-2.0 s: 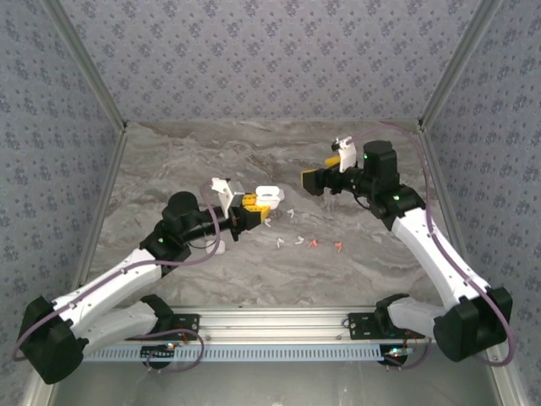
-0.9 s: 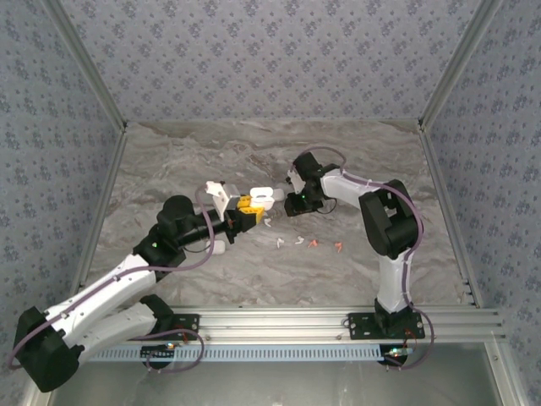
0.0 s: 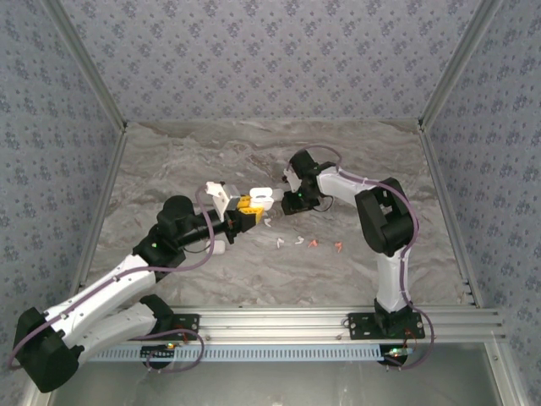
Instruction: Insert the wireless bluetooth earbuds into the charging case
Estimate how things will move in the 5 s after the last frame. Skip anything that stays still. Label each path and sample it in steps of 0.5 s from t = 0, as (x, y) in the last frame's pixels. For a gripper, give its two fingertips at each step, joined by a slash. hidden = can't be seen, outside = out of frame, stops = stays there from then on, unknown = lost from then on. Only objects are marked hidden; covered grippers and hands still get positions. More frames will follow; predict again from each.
white charging case: (261, 199) (261, 199) (261, 199) (261, 199) (261, 197) (268, 198) (274, 195) (273, 195) (272, 195) (266, 195) (263, 196)
white earbud: hidden (291, 212) (291, 213) (292, 214) hidden (297, 174) (282, 188) (279, 191) (278, 194) (272, 195) (268, 196)
robot's left gripper: (259, 204)/(262, 208) (259, 204)/(262, 208) (259, 204)/(262, 209) (258, 204)/(262, 209) (260, 202)/(263, 206) (266, 203)/(269, 207) (272, 200)/(274, 205) (272, 200)/(275, 205) (272, 200)/(275, 204) (265, 200)/(267, 204) (258, 200)/(261, 205)
robot's right gripper: (287, 212)/(294, 210) (287, 208)/(297, 205) (285, 211)/(295, 208) (287, 212)/(293, 210) (293, 196)/(298, 195) (297, 173)/(301, 169) (284, 187)/(287, 182) (282, 192)/(285, 187) (280, 200)/(286, 189) (290, 184)/(301, 172) (282, 198)/(291, 194)

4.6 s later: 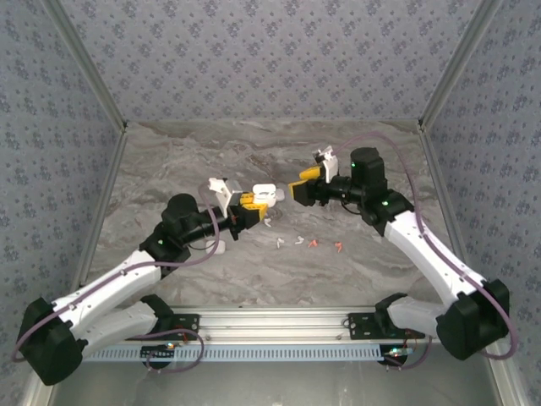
white earbud: (267, 222) (267, 222) (267, 222) (267, 222) hidden hidden hidden (293, 182) (269, 192) (261, 194) (260, 199)
robot's right gripper: (289, 186)/(300, 176) (277, 202)/(286, 199) (257, 214)/(265, 209) (259, 220)/(266, 215) (263, 224)/(269, 219) (265, 224)/(269, 222) (281, 204)/(284, 202) (295, 182)/(298, 179) (270, 192)/(273, 189) (264, 193)/(267, 189) (262, 200)/(267, 192)

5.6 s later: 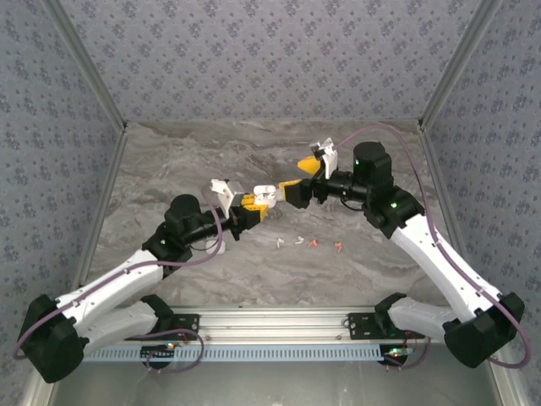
white charging case: (265, 197) (265, 197) (266, 197) (266, 197) (264, 197) (265, 200) (270, 206) (276, 213) stops
robot's left gripper: (263, 201)/(266, 206) (264, 201)/(267, 206) (264, 201)/(267, 206) (263, 202)/(266, 206) (264, 201)/(267, 205) (263, 201)/(267, 202) (276, 217)/(280, 217) (269, 219)/(280, 217) (237, 190)/(255, 187) (188, 193)/(209, 181) (175, 198)/(196, 183)
robot's right gripper: (280, 185)/(298, 166) (262, 203)/(272, 188) (261, 207)/(269, 190) (263, 211)/(272, 193) (273, 196)/(292, 178) (310, 183)/(338, 175) (311, 178)/(333, 179) (307, 183)/(330, 182) (277, 214)/(299, 196) (247, 255)/(255, 225) (220, 259)/(222, 233)

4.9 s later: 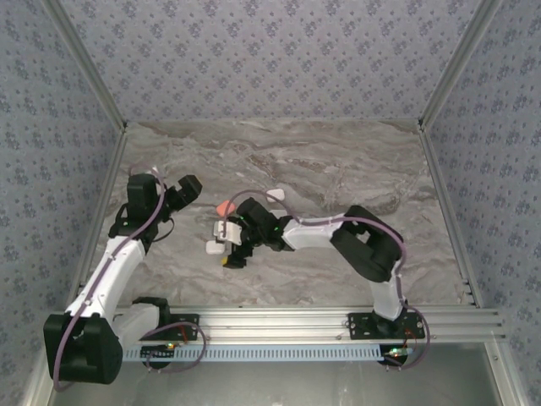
white charging case: (216, 247) (216, 247) (221, 246) (249, 203) (260, 188) (259, 190) (259, 191) (258, 191) (262, 190) stops
robot's left gripper: (176, 197)/(196, 182) (174, 203)/(194, 187) (176, 202)/(195, 188) (199, 188)/(213, 182) (241, 194)/(250, 196) (252, 193)/(258, 196) (254, 193)/(258, 196) (256, 194)/(258, 195) (256, 185)/(258, 187) (261, 188)/(264, 192) (261, 188)/(263, 193)
robot's right gripper: (223, 259)/(225, 232) (218, 257)/(220, 238) (225, 251)/(226, 240) (252, 211)/(255, 199) (265, 195)/(269, 182) (261, 201)/(264, 187) (260, 201)/(263, 188) (259, 202)/(263, 185) (276, 198)/(291, 165) (278, 192)/(295, 165) (273, 185)/(290, 160)

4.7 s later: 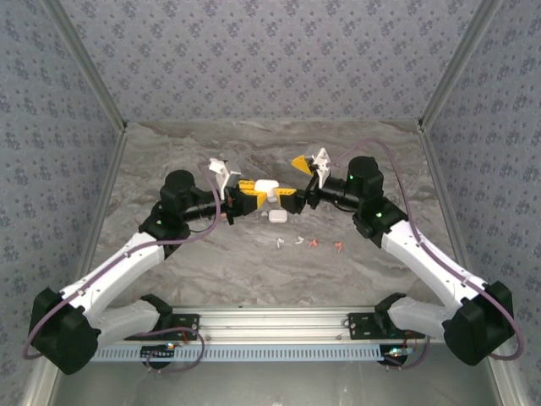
white charging case: (266, 188) (264, 187) (263, 186) (260, 189) (253, 193) (249, 192) (247, 192) (247, 192) (248, 192) (249, 193) (255, 195)
white earbud: (280, 243) (280, 243) (280, 243) (280, 243) (280, 243) (280, 243) hidden hidden hidden (277, 203) (273, 190)
robot's left gripper: (263, 189)/(265, 193) (260, 188)/(262, 192) (261, 190)/(263, 195) (257, 193)/(260, 198) (248, 198)/(251, 202) (246, 197)/(249, 202) (244, 197)/(247, 202) (244, 197)/(247, 201) (244, 197)/(247, 201) (246, 197)/(250, 201) (253, 199)/(256, 203)
robot's right gripper: (275, 189)/(292, 164) (271, 183)/(289, 158) (271, 174)/(289, 149) (286, 166)/(308, 145) (291, 202)/(304, 193) (279, 240)/(287, 234) (276, 241)/(284, 235) (278, 243)/(283, 239) (278, 240)/(281, 238) (280, 201)/(282, 199) (276, 190)/(279, 187)

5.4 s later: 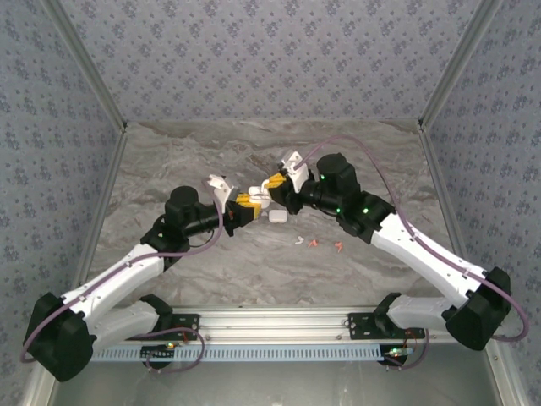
white earbud: (265, 185) (260, 189) (256, 194) (254, 199) (253, 197) (251, 195) stops
robot's right gripper: (267, 186)/(269, 182) (260, 192)/(263, 189) (258, 194)/(261, 191) (255, 199)/(259, 193) (261, 192)/(272, 177) (294, 177)/(319, 167) (294, 210)/(313, 205) (292, 237)/(308, 232) (290, 235)/(304, 229) (295, 238)/(306, 233) (298, 243)/(309, 238)

